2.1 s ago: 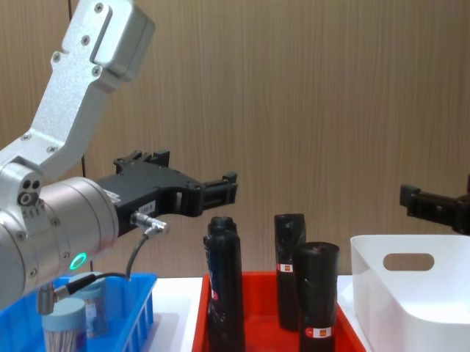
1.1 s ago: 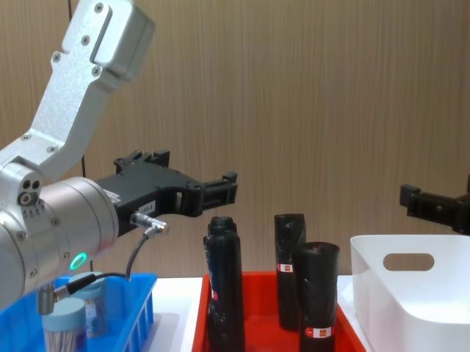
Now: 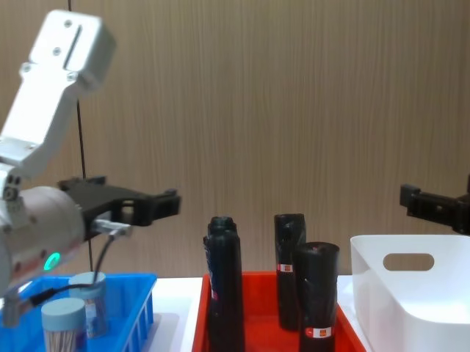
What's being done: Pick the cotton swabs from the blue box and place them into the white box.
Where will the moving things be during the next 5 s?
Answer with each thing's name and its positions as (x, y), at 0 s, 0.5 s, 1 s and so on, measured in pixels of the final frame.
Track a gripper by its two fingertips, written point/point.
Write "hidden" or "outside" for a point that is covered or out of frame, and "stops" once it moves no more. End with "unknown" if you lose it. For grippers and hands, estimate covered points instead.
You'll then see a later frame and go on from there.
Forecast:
cotton swab jar with blue lid: (65, 332) (65, 332) (65, 332) (65, 332) (65, 332) (65, 332) (66, 332) (70, 318) (75, 300) (91, 272) (129, 242)
left gripper: (97, 186)/(173, 202) (28, 223)/(111, 229) (18, 254)/(97, 260) (7, 286)/(83, 291) (19, 291)/(90, 298) (26, 297)/(93, 305) (41, 304)/(101, 312) (49, 295)/(104, 302) (55, 282)/(104, 286) (70, 257)/(117, 260) (108, 226)/(152, 231)

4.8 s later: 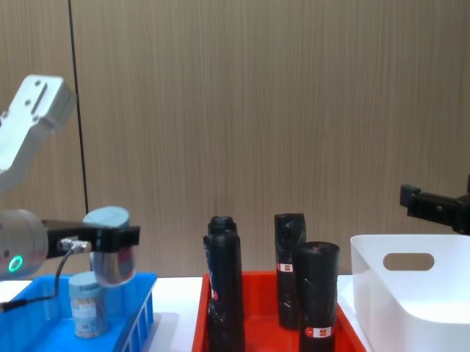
cotton swab jar with blue lid: (111, 246) (156, 236) (201, 226) (231, 222) (241, 227) (250, 232) stops
left gripper: (88, 231)/(134, 235) (137, 219)/(178, 224) (185, 206)/(222, 212) (218, 201)/(252, 206) (226, 205)/(261, 211) (235, 210)/(269, 215) stops
right gripper: (405, 197)/(469, 184) (405, 197)/(469, 184) (405, 197)/(469, 184) (405, 197)/(469, 184) (405, 197)/(469, 184) (404, 197)/(469, 183) (371, 209)/(431, 191) (339, 224)/(392, 202) (310, 256)/(358, 228) (293, 270)/(333, 242) (277, 276)/(316, 248)

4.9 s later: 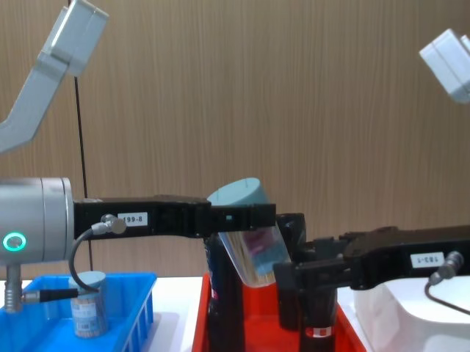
cotton swab jar with blue lid: (250, 232) (250, 232) (250, 232) (250, 233) (246, 233) (242, 234) (241, 234) (256, 233) (287, 233) (327, 228) (371, 219)
right gripper: (280, 276)/(318, 249) (266, 275)/(307, 247) (253, 274)/(295, 246) (240, 272)/(284, 245) (235, 268)/(273, 246) (229, 264)/(263, 247) (225, 261)/(255, 247) (241, 259)/(271, 246) (271, 258)/(303, 244) (311, 251)/(344, 239) (355, 241)/(389, 230)

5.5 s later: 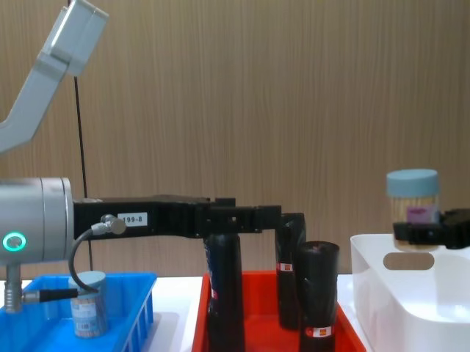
cotton swab jar with blue lid: (414, 210) (438, 290) hidden hidden hidden hidden hidden hidden hidden hidden hidden
left gripper: (228, 207)/(275, 217) (228, 207)/(275, 217) (228, 207)/(275, 217) (225, 207)/(274, 220) (216, 205)/(269, 221) (203, 199)/(260, 221) (186, 183)/(248, 208) (170, 167)/(236, 194) (163, 159)/(232, 186) stops
right gripper: (398, 232)/(434, 221) (422, 250)/(457, 235) (425, 257)/(468, 239) (418, 253)/(463, 235) (410, 240)/(461, 222) (400, 220)/(460, 203) (405, 200)/(468, 187) (405, 197)/(469, 184) (405, 197)/(469, 184) (405, 197)/(469, 184) (401, 201)/(466, 188)

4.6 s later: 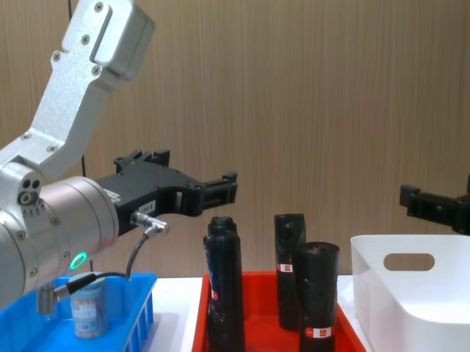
black garbage bag roll: (317, 307) (317, 307) (317, 307) (317, 307) (317, 307) (317, 307) (317, 307) (317, 306) (318, 303) (321, 286) (342, 240)
right gripper: (405, 197)/(469, 184) (399, 202)/(466, 188) (375, 225)/(436, 211) (350, 249)/(408, 233) (329, 266)/(384, 250) (314, 272)/(365, 255) (302, 274)/(349, 258) (292, 276)/(332, 261) (293, 273)/(321, 260) (297, 254)/(326, 243) (320, 206)/(350, 196)

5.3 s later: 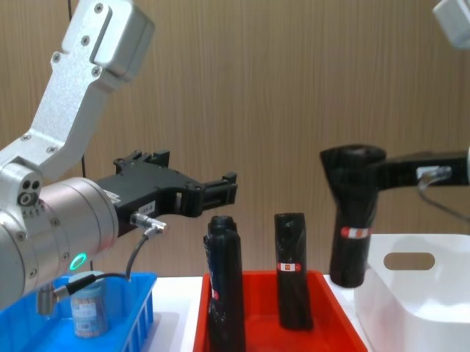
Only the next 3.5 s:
black garbage bag roll: (355, 213) (397, 174) (430, 191) (451, 282) (450, 301) (449, 308) stops
right gripper: (333, 177)/(364, 168) (380, 139)/(411, 132) (412, 161)/(444, 152) (415, 191)/(456, 176) (414, 200)/(461, 184) (411, 206)/(461, 188) (405, 207)/(460, 190) (403, 203)/(465, 188)

